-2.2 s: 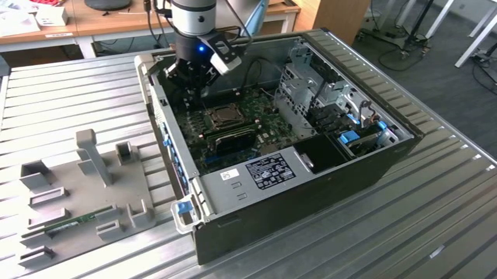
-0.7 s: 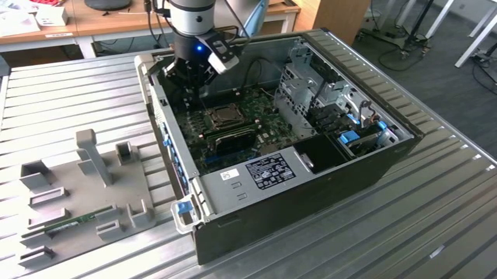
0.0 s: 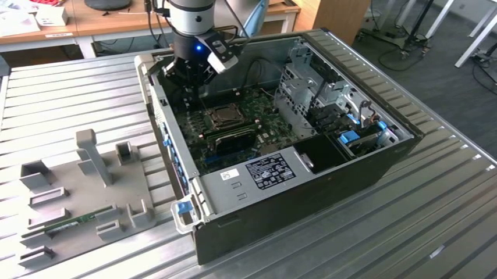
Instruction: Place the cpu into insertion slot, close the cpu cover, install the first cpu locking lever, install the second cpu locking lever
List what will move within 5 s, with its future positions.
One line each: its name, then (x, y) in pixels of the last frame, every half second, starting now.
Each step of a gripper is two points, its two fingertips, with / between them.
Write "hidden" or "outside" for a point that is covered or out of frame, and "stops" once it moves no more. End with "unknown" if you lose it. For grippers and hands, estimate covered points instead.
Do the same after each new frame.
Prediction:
metal cpu locking lever: (203, 101) (203, 101) (203, 101) (203, 101) (203, 101) (203, 100) (205, 99) (206, 99) (212, 100) (217, 101) (217, 101)
gripper: (196, 99)/(196, 99) (196, 99)/(196, 99) (196, 98)/(196, 98) (196, 98)/(196, 98) (198, 98)/(198, 98) (199, 97)/(199, 97) (202, 97)/(202, 97) (205, 96)/(205, 96) (207, 95)/(207, 95) stops

